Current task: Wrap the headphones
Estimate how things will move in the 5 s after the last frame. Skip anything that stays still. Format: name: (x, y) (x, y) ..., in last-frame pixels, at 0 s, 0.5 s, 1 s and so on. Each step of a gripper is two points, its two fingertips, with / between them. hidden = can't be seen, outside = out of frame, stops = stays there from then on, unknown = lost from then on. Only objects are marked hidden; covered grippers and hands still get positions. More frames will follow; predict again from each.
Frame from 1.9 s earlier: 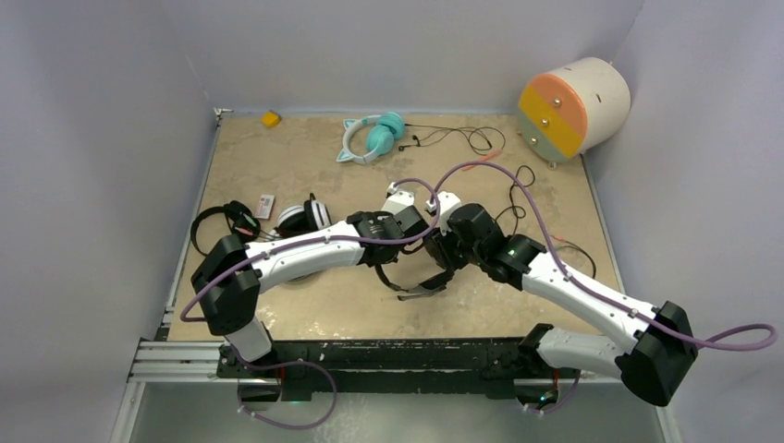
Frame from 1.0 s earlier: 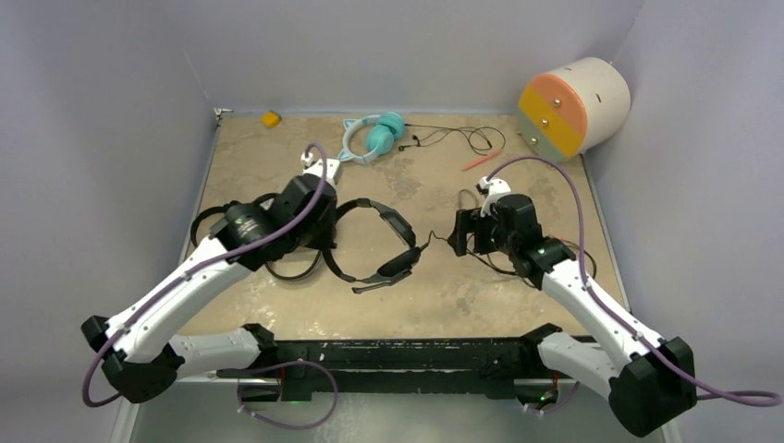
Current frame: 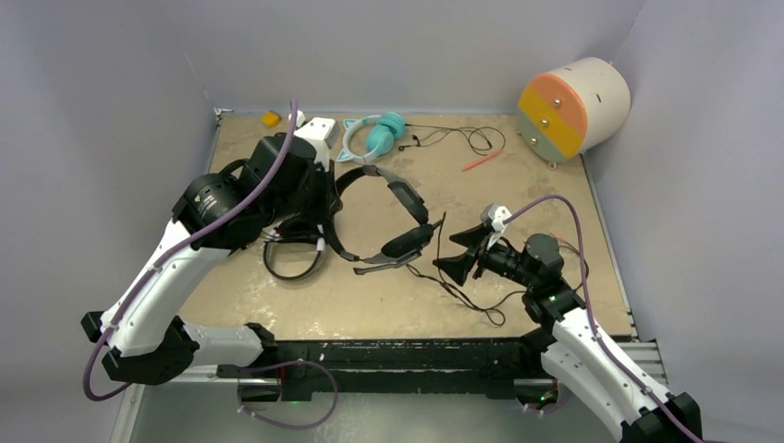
black headset with cable: (380, 219) (384, 203) (382, 202) (364, 177) (264, 75) (242, 48) (269, 53) (291, 58) stops
robot's left gripper: (339, 204)/(342, 204) (341, 186)/(344, 187) (340, 188)/(343, 189) (330, 166)/(332, 166) (229, 66)/(232, 64) (143, 64)/(146, 62) (252, 70)/(254, 69) (258, 66)/(260, 64) (265, 65)/(267, 64) stops
robot's right gripper: (433, 259)/(448, 237) (441, 236)/(458, 219) (441, 246)/(455, 222) (422, 221)/(428, 212) (435, 237)/(441, 236) (439, 239)/(460, 233) (386, 242)/(399, 217) (356, 184)/(375, 166) (336, 181)/(352, 166) (364, 189)/(386, 173) (389, 187)/(415, 177)

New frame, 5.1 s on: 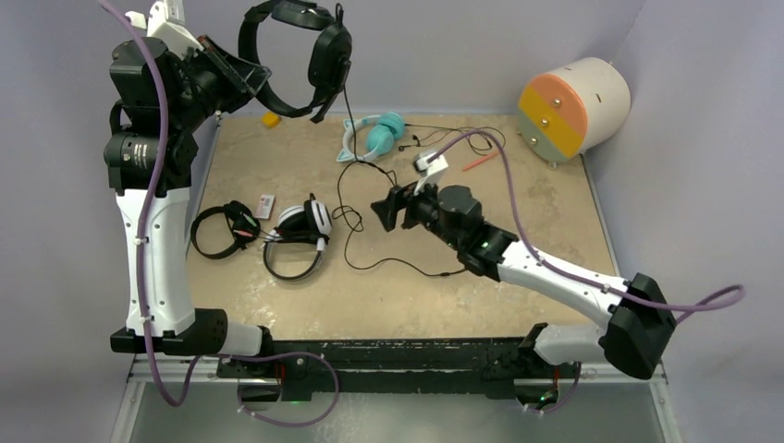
black headset with cable: (296, 59) (296, 59) (282, 52) (258, 54) (234, 57) (223, 63) (280, 90) (326, 127) (362, 163) (376, 186) (385, 203)
robot's left gripper: (266, 70)/(268, 68) (266, 71)/(268, 70) (252, 64)/(254, 63) (159, 92)/(161, 89) (141, 99)/(142, 96) (218, 93)/(220, 90) (247, 94)/(249, 93) (310, 141)/(312, 140) (350, 165)/(352, 164) (355, 184)/(357, 184) (354, 209)/(356, 209)
robot's right gripper: (372, 204)/(398, 191) (326, 206)/(349, 194) (359, 197)/(359, 197) (528, 164)/(528, 164) (604, 110)/(604, 110) (641, 55)/(697, 75) (508, 137)/(539, 136) (418, 188)/(435, 171) (387, 208)/(400, 187) (396, 189)/(396, 189) (418, 155)/(418, 155)

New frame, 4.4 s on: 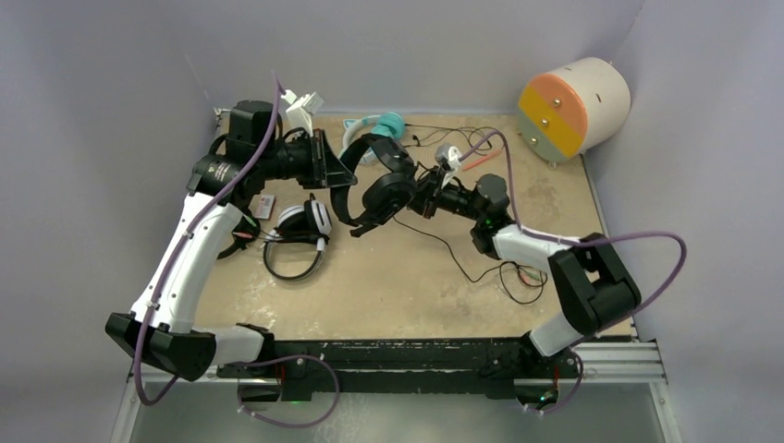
black headset with cable: (375, 184) (384, 201) (392, 217) (395, 215) (398, 214) (401, 220) (401, 222) (394, 219) (396, 230) (398, 231) (400, 216)
robot's left gripper: (356, 180)/(358, 180) (355, 209)/(357, 210) (354, 200)/(357, 201) (357, 195)/(359, 195) (369, 201)/(372, 202) (369, 208)/(371, 208) (363, 214)/(366, 215) (352, 206)/(355, 206) (353, 209)/(355, 210) (374, 230)/(377, 231) (380, 207)/(382, 208)
robot's right gripper: (392, 193)/(392, 192) (418, 156)/(418, 156) (391, 185)/(391, 185) (392, 176)/(392, 176) (393, 165)/(393, 165) (405, 166)/(406, 166) (426, 167)/(428, 165) (408, 199)/(408, 199) (450, 174)/(451, 174) (424, 182)/(426, 181) (404, 205)/(417, 194)

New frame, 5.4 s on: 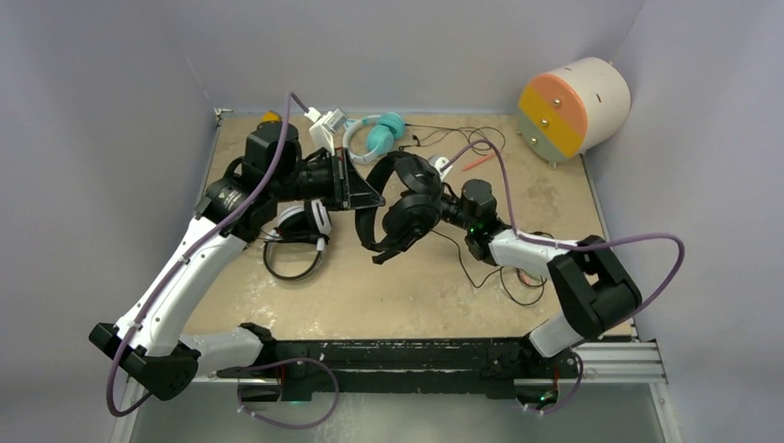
black headset with cable: (401, 206) (397, 157) (355, 147) (361, 180) (377, 209) (384, 235) (388, 248) (397, 238) (397, 212) (374, 143) (334, 144)
robot's left gripper: (383, 200)/(385, 200) (374, 171)/(375, 170) (328, 173)/(330, 171) (322, 201)/(324, 200) (330, 208)/(332, 208) (348, 222)/(350, 223) (361, 233)/(363, 234) (376, 230)/(378, 231) (377, 196)/(379, 197) (347, 150)/(349, 149) (301, 165)/(303, 163)
robot's right gripper: (390, 206)/(399, 194) (369, 246)/(369, 246) (361, 279)/(361, 279) (359, 272)/(359, 272) (400, 239)/(400, 239) (423, 207)/(424, 207) (420, 200)/(421, 199) (405, 210)/(406, 209) (398, 212)/(399, 211) (372, 262)/(372, 262) (357, 277)/(357, 277)

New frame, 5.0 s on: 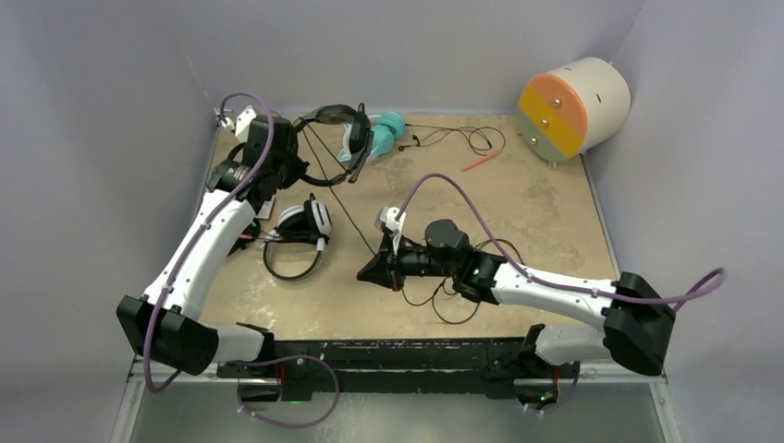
black headset with cable: (331, 144) (328, 165) (328, 169) (325, 165) (322, 161) (324, 161) (337, 179) (365, 199) (382, 223) (391, 234) (395, 237)
robot's left gripper: (299, 168)/(301, 166) (294, 187)/(296, 186) (294, 186)/(296, 184) (300, 174)/(301, 172) (294, 173)/(297, 171) (290, 184)/(292, 182) (302, 194)/(304, 192) (318, 189)/(321, 189) (338, 200)/(341, 200) (364, 214)/(366, 215) (368, 215)/(370, 216)
robot's right gripper: (357, 275)/(357, 275) (364, 252)/(364, 252) (368, 276)/(368, 276) (383, 289)/(383, 289) (387, 288)/(387, 288) (370, 279)/(370, 279) (353, 258)/(353, 258) (382, 202)/(382, 202) (415, 188)/(415, 188) (424, 187)/(424, 187) (425, 198)/(427, 196)

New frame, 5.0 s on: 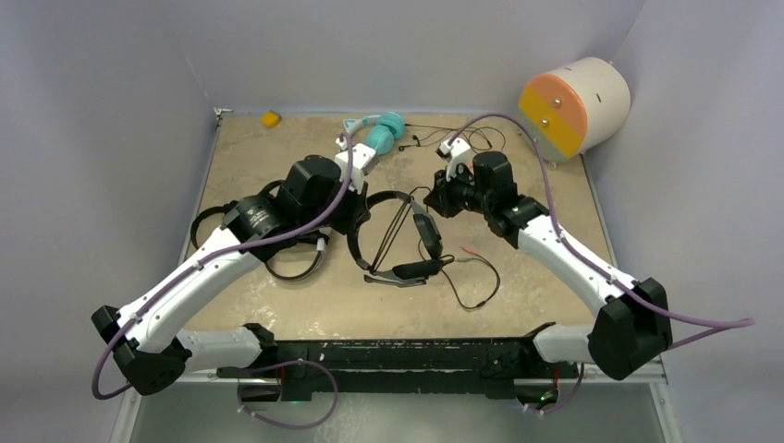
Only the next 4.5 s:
black headset with cable: (396, 237) (404, 224) (396, 175) (364, 121) (305, 83) (273, 88) (272, 103) (324, 94) (353, 111) (355, 119)
robot's left gripper: (368, 214)/(371, 216) (373, 207)/(376, 208) (365, 169)/(367, 169) (336, 125)/(338, 124) (286, 104)/(288, 103) (237, 127)/(238, 125) (246, 137)/(247, 135) (291, 117)/(294, 115) (318, 126)/(320, 125) (321, 133)/(324, 131)
robot's right gripper: (424, 199)/(426, 198) (407, 205)/(412, 200) (404, 213)/(409, 209) (411, 236)/(412, 235) (429, 250)/(429, 250) (506, 228)/(506, 228) (574, 174)/(593, 181) (461, 196)/(491, 187) (392, 198)/(412, 180) (343, 184)/(358, 164)

